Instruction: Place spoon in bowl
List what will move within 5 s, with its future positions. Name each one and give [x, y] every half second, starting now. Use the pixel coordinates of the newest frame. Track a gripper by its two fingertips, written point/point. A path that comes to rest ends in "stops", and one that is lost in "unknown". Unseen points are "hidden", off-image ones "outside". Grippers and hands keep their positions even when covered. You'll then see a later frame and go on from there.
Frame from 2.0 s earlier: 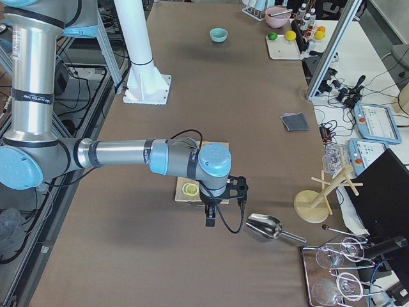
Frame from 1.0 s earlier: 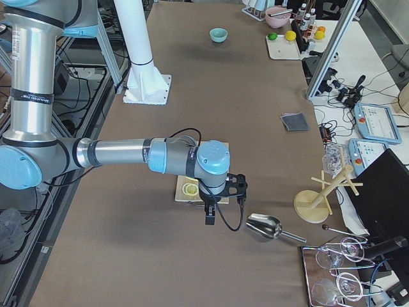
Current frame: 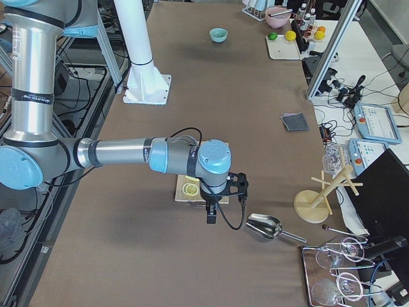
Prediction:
light green bowl: [219, 35] [219, 35] [219, 35] [219, 35] [219, 35] [219, 35] [219, 35] [219, 35] [219, 35] [221, 37] [228, 41]
robot's left gripper: outside outside outside outside [234, 1]/[232, 4] [230, 14]/[228, 17] [226, 24]/[223, 27] [222, 30]/[219, 33] [220, 33]/[219, 35] [217, 35]/[217, 35] [225, 37]/[225, 37]
robot's right gripper: [211, 195]/[211, 219] [211, 195]/[211, 219] [212, 194]/[212, 218] [216, 190]/[218, 214] [222, 184]/[226, 207] [223, 180]/[226, 203] [223, 178]/[226, 200] stops

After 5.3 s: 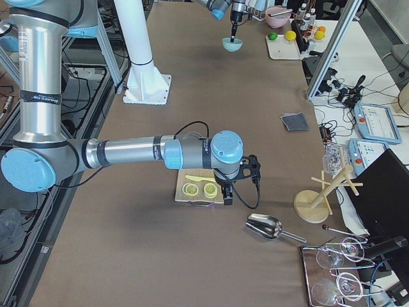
light green bowl: [232, 44] [231, 61] [230, 77] [230, 85] stops
robot's left gripper: [232, 46]/[232, 46] [234, 63]/[234, 64] [230, 79]/[230, 79] [228, 83]/[228, 83] [233, 69]/[233, 75] [247, 45]/[248, 51] [252, 35]/[252, 41] stops
robot's right gripper: [224, 177]/[227, 199] [226, 176]/[229, 199] [227, 176]/[229, 198] [227, 176]/[229, 198] [229, 167]/[231, 189] [228, 144]/[229, 162] [216, 140]/[219, 155] [211, 144]/[215, 159] [211, 149]/[214, 162] [212, 153]/[213, 158] [213, 148]/[214, 151]

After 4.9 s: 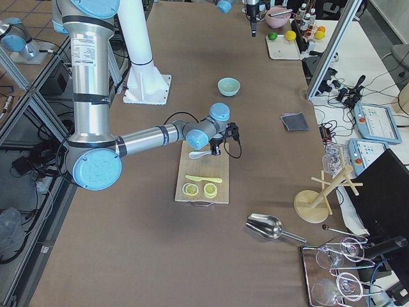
white spoon: [201, 154] [212, 132] [233, 98] [235, 89] [233, 87] stops
robot's left gripper: [252, 34]/[253, 39] [253, 32]/[254, 38] [253, 27]/[254, 33] [253, 24]/[254, 30] [253, 23]/[254, 28] [253, 23]/[254, 29] [254, 21]/[255, 27] [257, 15]/[258, 20] [254, 6]/[255, 12] outside/[247, 2] outside
robot's right gripper: [212, 150]/[213, 153] [222, 131]/[223, 134] [245, 95]/[246, 98] [248, 77]/[248, 80] [242, 77]/[242, 80] [241, 77]/[241, 80] [243, 70]/[246, 81] [268, 97]/[272, 112] [281, 147]/[287, 165] [271, 183]/[277, 205] [243, 177]/[245, 200]

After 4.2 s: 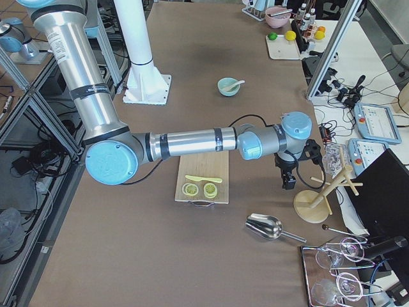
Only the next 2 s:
robot's left gripper: [251, 1]/[251, 7] outside outside outside outside
robot's right gripper: [278, 166]/[285, 186] [263, 186]/[268, 210] [232, 172]/[233, 195] [228, 179]/[227, 202] [231, 186]/[231, 209]

